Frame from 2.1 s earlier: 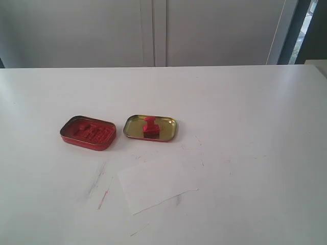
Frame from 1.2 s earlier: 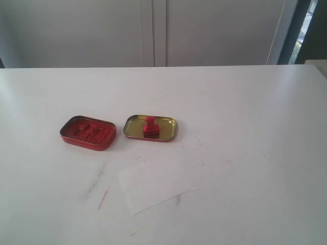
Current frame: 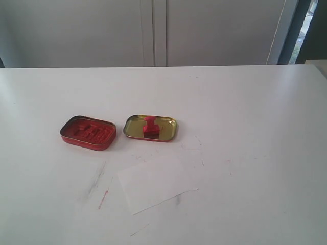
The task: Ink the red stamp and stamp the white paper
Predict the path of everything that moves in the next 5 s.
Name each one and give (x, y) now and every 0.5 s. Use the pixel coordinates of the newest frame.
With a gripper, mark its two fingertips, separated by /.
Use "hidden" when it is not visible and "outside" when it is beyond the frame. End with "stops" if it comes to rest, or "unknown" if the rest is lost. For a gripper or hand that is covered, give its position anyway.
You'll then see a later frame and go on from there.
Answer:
robot's right gripper: outside outside outside outside (321, 72)/(321, 72) (264, 79)/(264, 79) (221, 83)/(221, 83) (184, 89)/(184, 89) (153, 100)/(153, 100) (146, 110)/(146, 109) (145, 122)/(146, 110)

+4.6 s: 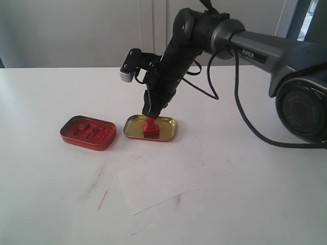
robot's right gripper: (145, 115)/(147, 110) (145, 125)/(146, 113) (146, 135)/(147, 123) (144, 135)/(145, 123) (143, 133)/(145, 121) (143, 132)/(145, 120) (148, 131)/(149, 119) (146, 131)/(147, 119) (143, 131)/(144, 119) (144, 134)/(145, 122) (147, 132)/(147, 125)

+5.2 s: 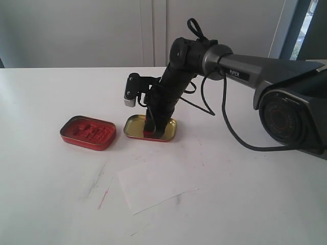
red stamp: (151, 128) (150, 116) (142, 105) (120, 98) (106, 96) (102, 103) (99, 113) (99, 126) (99, 131) stops
robot's right gripper: (147, 131)/(147, 125) (145, 120)/(146, 114) (136, 107)/(138, 103) (111, 102)/(114, 99) (93, 93)/(97, 91) (94, 112)/(97, 109) (93, 109)/(97, 106) (92, 124)/(96, 121) (94, 128)/(98, 125) (95, 132)/(99, 129) (95, 135)/(98, 132)

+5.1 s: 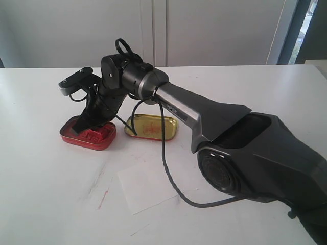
red stamp: (99, 131) (99, 131) (100, 132) (102, 133) (104, 133) (105, 133) (105, 133) (105, 131) (106, 129) stops
red ink pad tin: (88, 133) (88, 133) (89, 133) (91, 134) (93, 134) (94, 134) (94, 134) (95, 133) (96, 131) stops
robot's right gripper: (95, 136)/(98, 133) (96, 139)/(99, 136) (97, 134)/(101, 131) (99, 134)/(103, 131) (100, 132)/(104, 129) (101, 131)/(105, 128) (101, 131)/(105, 128) (102, 128)/(105, 125) (101, 127)/(105, 124) stops

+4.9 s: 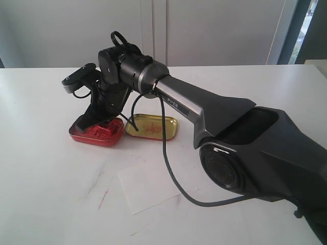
red stamp: (106, 128) (106, 128) (104, 118) (103, 118) (104, 119) (106, 119) (105, 116) (106, 120) (124, 139) (143, 157) (154, 168)
red ink pad tin: (97, 131) (96, 130) (94, 125) (95, 127) stops
robot's right gripper: (101, 125)/(104, 122) (101, 125)/(104, 122) (97, 117)/(101, 114) (96, 115)/(100, 112) (100, 118)/(104, 116) (102, 119)/(107, 116) (99, 112)/(103, 110) (97, 115)/(102, 112) (116, 130)/(120, 127) (134, 147)/(139, 144) (152, 165)/(156, 162)

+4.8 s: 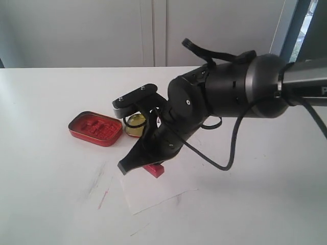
red stamp: (154, 167) (155, 170) (156, 172) (155, 175) (154, 175) (152, 174) (152, 174) (151, 174) (151, 175) (152, 178) (153, 181)
white paper: (156, 183) (156, 183) (156, 182) (155, 180) (154, 179) (153, 179) (152, 178) (152, 178) (152, 180) (153, 183) (154, 187)
robot's right gripper: (145, 161)/(150, 158) (149, 161)/(154, 158) (149, 168)/(153, 165) (147, 170)/(152, 167) (148, 176)/(153, 174) (147, 177)/(152, 175) (146, 178)/(151, 175) (146, 178)/(151, 176) (146, 174)/(150, 172) stops

